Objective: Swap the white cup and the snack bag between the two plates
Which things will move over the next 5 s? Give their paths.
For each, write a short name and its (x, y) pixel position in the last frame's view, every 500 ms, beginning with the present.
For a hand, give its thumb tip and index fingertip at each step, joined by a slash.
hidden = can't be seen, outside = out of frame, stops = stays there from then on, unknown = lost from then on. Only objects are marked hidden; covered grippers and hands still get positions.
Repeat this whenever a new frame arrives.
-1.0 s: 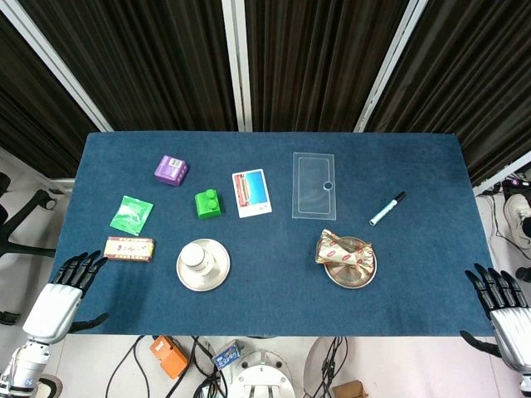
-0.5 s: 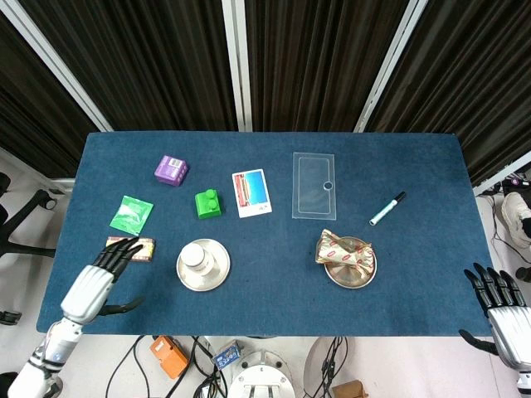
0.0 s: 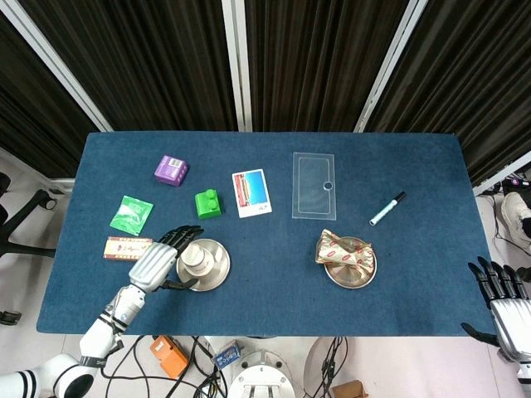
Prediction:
white cup: (197, 258) (198, 256) (227, 232) (258, 231) stops
gold snack bag: (344, 253) (344, 253) (344, 253) (344, 253) (344, 253) (345, 254) (336, 262) (289, 285) (268, 296) stops
left robot hand: (198, 280)/(204, 230) (200, 268)/(203, 240) (229, 244)/(231, 216) (261, 243)/(265, 216) (244, 260)/(253, 209) (187, 272)/(191, 219) (168, 275)/(169, 222) (151, 275)/(148, 221) (141, 274)/(137, 220) (140, 271)/(135, 217) (134, 264)/(128, 210)
right robot hand: (461, 323)/(468, 263) (463, 324)/(471, 264) (465, 323)/(473, 262) (466, 320)/(476, 258) (426, 307)/(423, 248) (367, 281)/(353, 232) (348, 279)/(337, 247) (304, 298)/(287, 268) (282, 300)/(257, 264) (292, 265)/(268, 213) (264, 247)/(241, 201)

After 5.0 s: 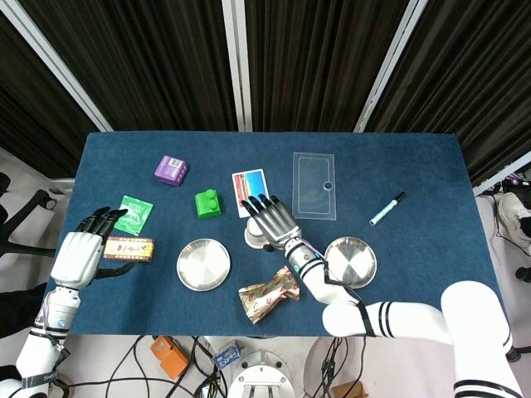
white cup: (258, 231) (262, 232) (305, 221) (346, 248) (349, 256) stops
gold snack bag: (269, 294) (269, 294) (269, 294) (269, 294) (269, 294) (269, 294) (269, 294) (250, 285) (217, 269) (199, 264) (202, 265)
left robot hand: (134, 264)/(128, 210) (135, 262)/(129, 209) (139, 270)/(136, 216) (154, 285)/(158, 232) (182, 308)/(194, 253) (224, 323)/(245, 272) (256, 310)/(277, 274) (258, 295)/(269, 272) (226, 276)/(238, 254) (210, 272)/(221, 239) (208, 282)/(222, 233)
right robot hand: (264, 247)/(241, 201) (265, 244)/(251, 213) (312, 235)/(299, 204) (352, 260)/(338, 228) (371, 274)/(356, 228) (406, 281)/(401, 224) (434, 285)/(437, 227) (442, 288)/(448, 229) (441, 289)/(447, 230) (442, 292)/(447, 233) (444, 294)/(450, 235)

